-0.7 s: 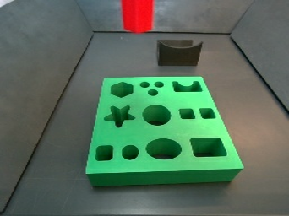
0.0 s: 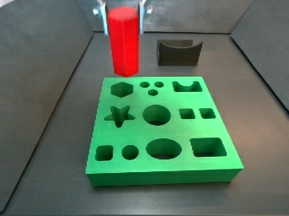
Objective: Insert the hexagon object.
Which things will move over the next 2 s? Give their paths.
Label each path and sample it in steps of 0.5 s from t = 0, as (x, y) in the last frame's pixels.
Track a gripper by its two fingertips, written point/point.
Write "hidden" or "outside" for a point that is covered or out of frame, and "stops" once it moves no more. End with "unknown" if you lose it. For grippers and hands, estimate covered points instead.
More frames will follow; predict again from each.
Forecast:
red hexagonal peg: (125, 42) (123, 57) (121, 68) (119, 71) (115, 83)
robot gripper: (107, 35)/(141, 34) (107, 50)/(138, 49) (106, 62)/(135, 61) (103, 65)/(132, 65) (100, 77)/(128, 76)

